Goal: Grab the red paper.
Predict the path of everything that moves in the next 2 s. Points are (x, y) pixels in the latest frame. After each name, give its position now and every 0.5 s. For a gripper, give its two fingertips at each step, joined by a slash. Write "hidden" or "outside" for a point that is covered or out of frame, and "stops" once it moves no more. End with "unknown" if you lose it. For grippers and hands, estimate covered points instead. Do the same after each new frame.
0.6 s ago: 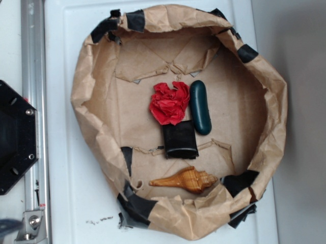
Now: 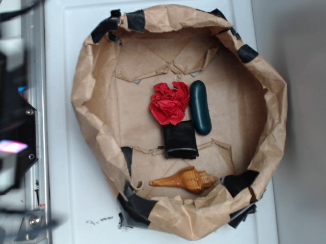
crumpled red paper: (170, 103) (171, 103) (173, 103) (184, 102) (192, 102)
dark green toy cucumber: (201, 107) (201, 107) (202, 106) (207, 108) (206, 108)
black robot gripper: outside (133, 82)/(99, 118) (194, 90)/(158, 115) (202, 93)/(167, 114) (205, 90)/(172, 109)

